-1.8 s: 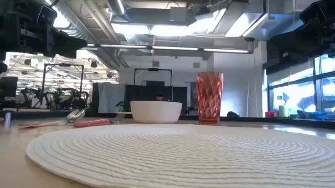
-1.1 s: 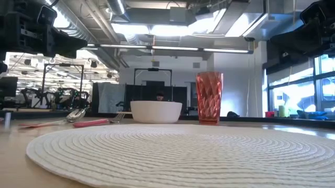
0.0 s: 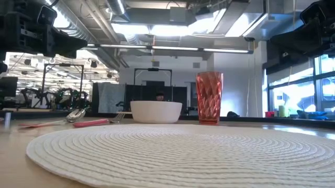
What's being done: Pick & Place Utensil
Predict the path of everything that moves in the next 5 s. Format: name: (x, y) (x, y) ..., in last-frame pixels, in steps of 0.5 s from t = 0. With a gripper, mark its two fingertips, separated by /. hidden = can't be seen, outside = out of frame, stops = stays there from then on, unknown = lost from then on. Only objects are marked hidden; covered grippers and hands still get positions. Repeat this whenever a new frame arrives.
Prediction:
robot's left gripper: (86, 44)/(86, 44) (86, 44)/(86, 44) (86, 44)/(86, 44) (86, 44)/(86, 44) (87, 33)/(87, 32) (85, 14)/(84, 14) (96, 44)/(96, 44) (131, 59)/(131, 59) (154, 88)/(154, 88) (150, 93)/(145, 93) (158, 90)/(155, 92)
robot's right gripper: (269, 41)/(268, 41) (269, 41)/(268, 41) (269, 41)/(268, 41) (269, 41)/(268, 41) (269, 40)/(268, 41) (269, 40)/(268, 41) (269, 40)/(268, 41) (269, 36)/(268, 38) (269, 33)/(268, 34) (269, 45)/(268, 46) (269, 45)/(268, 46)

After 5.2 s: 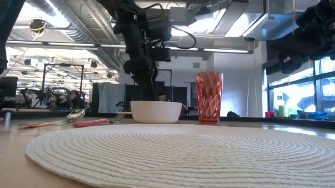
white bowl: (156, 112) (156, 112) (155, 111) (155, 109) (173, 100) (190, 99) (202, 99) (202, 102) (200, 112) stops
robot's left gripper: (155, 97)/(152, 99) (153, 105)/(151, 107) (155, 109)/(153, 112) (146, 110)/(146, 110) (160, 81)/(160, 81) (176, 97)/(176, 97) (183, 96)/(183, 96) (181, 95)/(178, 94) (159, 21)/(147, 11) outside (98, 14)/(98, 14)

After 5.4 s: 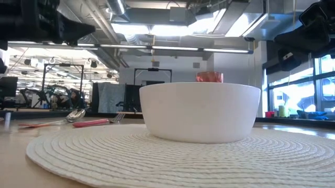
red faceted tumbler: (209, 98) (209, 98) (209, 98) (209, 98) (209, 98) (209, 98) (209, 98) (217, 89) (234, 67) (244, 70) (251, 78)
robot's left gripper: (95, 30)/(95, 30) (97, 37)/(97, 37) (98, 30)/(97, 30) stops
robot's right gripper: (274, 40)/(272, 41) (260, 45)/(260, 46) (236, 30)/(236, 30) (207, 50)/(208, 51) (209, 61)/(208, 62) (209, 73)/(208, 73) (211, 82)/(211, 81) (217, 78)/(217, 78) (237, 47)/(237, 47) (262, 57)/(261, 57) (258, 61)/(257, 61)

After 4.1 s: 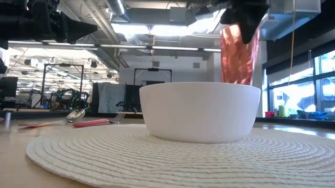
red faceted tumbler: (238, 63) (245, 71) (252, 80) (256, 85) (255, 85) stops
robot's left gripper: (97, 29)/(97, 29) (97, 29)/(97, 29) (98, 29)/(98, 29) (98, 29)/(98, 29) (98, 30)/(98, 30) (98, 29)/(98, 29) (98, 29)/(98, 29) (98, 29)/(98, 29) (98, 30)/(98, 30) (96, 67)/(96, 67) (104, 93)/(104, 93)
robot's right gripper: (242, 43)/(241, 44) (264, 60)/(264, 61) (258, 63)/(257, 63) (261, 56)/(255, 59) (261, 21)/(255, 23) outside outside (271, 21)/(271, 21) (273, 31)/(273, 31) (273, 35)/(272, 36) (273, 35)/(272, 36)

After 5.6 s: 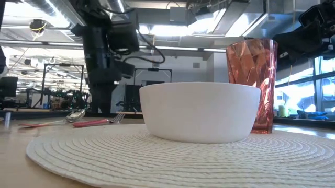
pink-handled fork: (99, 122) (96, 121) (98, 121) (119, 120) (119, 120) (119, 120) (121, 118) (130, 100) (152, 70) (170, 68) (178, 87)
robot's left gripper: (106, 114)/(107, 115) (100, 126)/(101, 128) (103, 126)/(103, 127) (127, 95)/(127, 95) (128, 95)/(128, 96) (130, 110)/(128, 113) (127, 123)/(126, 126) (129, 108)/(129, 109) (145, 62)/(144, 63) (165, 57)/(164, 60) (169, 81)/(167, 83)

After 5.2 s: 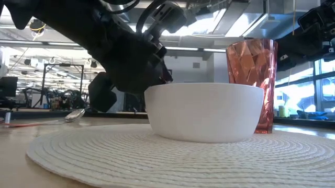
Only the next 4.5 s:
pink-handled fork: (181, 95) (178, 101) stops
orange-handled spoon: (49, 121) (49, 121) (49, 121) (49, 121) (49, 121) (50, 121) (63, 118) (84, 112) (97, 101) (118, 76)
robot's left gripper: (171, 79)/(167, 83) (172, 55)/(163, 66) (107, 47)/(106, 48) (75, 98)/(75, 98) (56, 116)/(56, 117) (60, 123)/(62, 124) (71, 123)/(70, 123) (90, 117)/(90, 117) (108, 100)/(108, 100) (127, 73)/(127, 74)

